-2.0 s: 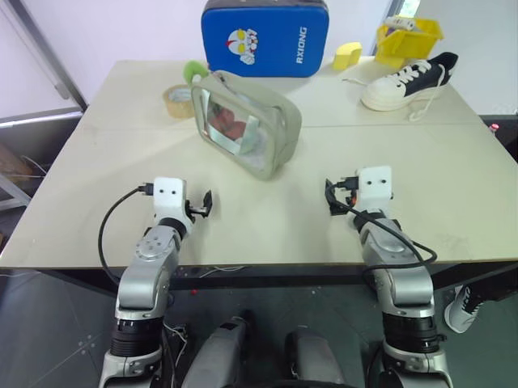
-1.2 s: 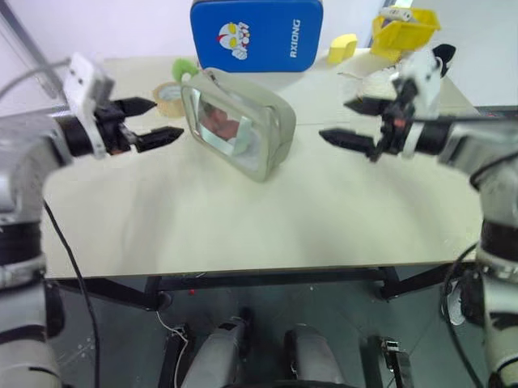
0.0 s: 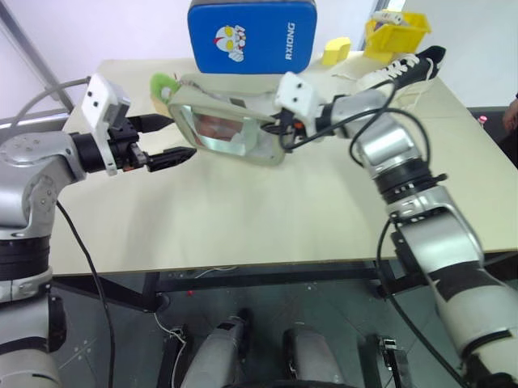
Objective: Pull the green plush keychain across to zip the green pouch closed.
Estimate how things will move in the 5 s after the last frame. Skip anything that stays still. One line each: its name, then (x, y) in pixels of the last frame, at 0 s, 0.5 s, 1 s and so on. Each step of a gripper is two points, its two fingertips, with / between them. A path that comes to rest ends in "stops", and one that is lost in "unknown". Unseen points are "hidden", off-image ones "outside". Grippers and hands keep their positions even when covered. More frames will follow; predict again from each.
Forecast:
green pouch with clear window: (232, 120) (283, 137) (283, 137) (283, 137) (275, 146) (263, 169) stops
green plush keychain: (165, 88) (222, 100) (222, 100) (222, 100) (208, 115) (192, 142) (198, 138) (198, 137) stops
left gripper: (174, 120)/(197, 150) (176, 120)/(198, 149) (177, 118)/(200, 147) (177, 120)/(200, 148) (169, 120)/(194, 147) (164, 113)/(190, 140) (164, 107)/(190, 128) (176, 94)/(193, 108) (188, 81)/(195, 87) (187, 83)/(197, 94) (177, 114)/(193, 131)
right gripper: (265, 120)/(260, 127) (337, 125)/(325, 154) (303, 112)/(294, 139) (280, 108)/(274, 132) (272, 122)/(267, 135) (266, 150)/(267, 170) (311, 146)/(308, 172) (311, 148)/(308, 167) (311, 150)/(307, 162) (310, 152)/(305, 162) (310, 154)/(304, 164)

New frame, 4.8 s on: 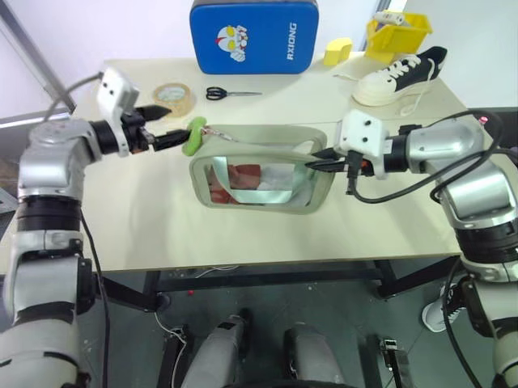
green plush keychain: (195, 136) (196, 133) (214, 124) (244, 118) (246, 124) (247, 124) (251, 124) (254, 124) (276, 103) (308, 95) (315, 129)
left gripper: (172, 111)/(193, 132) (184, 120)/(193, 131) (209, 116)/(212, 122) (218, 87)/(226, 106) (192, 93)/(206, 128) (198, 141)/(209, 167) (202, 149)/(211, 165) (206, 156)/(212, 164) (206, 155)/(212, 163) (202, 149)/(210, 160) (193, 136)/(206, 155)
right gripper: (310, 154)/(304, 164) (310, 154)/(304, 164) (309, 154)/(303, 164) (307, 154)/(302, 164) (306, 152)/(300, 162) (301, 143)/(294, 154) (292, 102)/(277, 122) (267, 96)/(248, 114) (284, 89)/(277, 98) (317, 82)/(313, 90) (332, 98)/(322, 116)

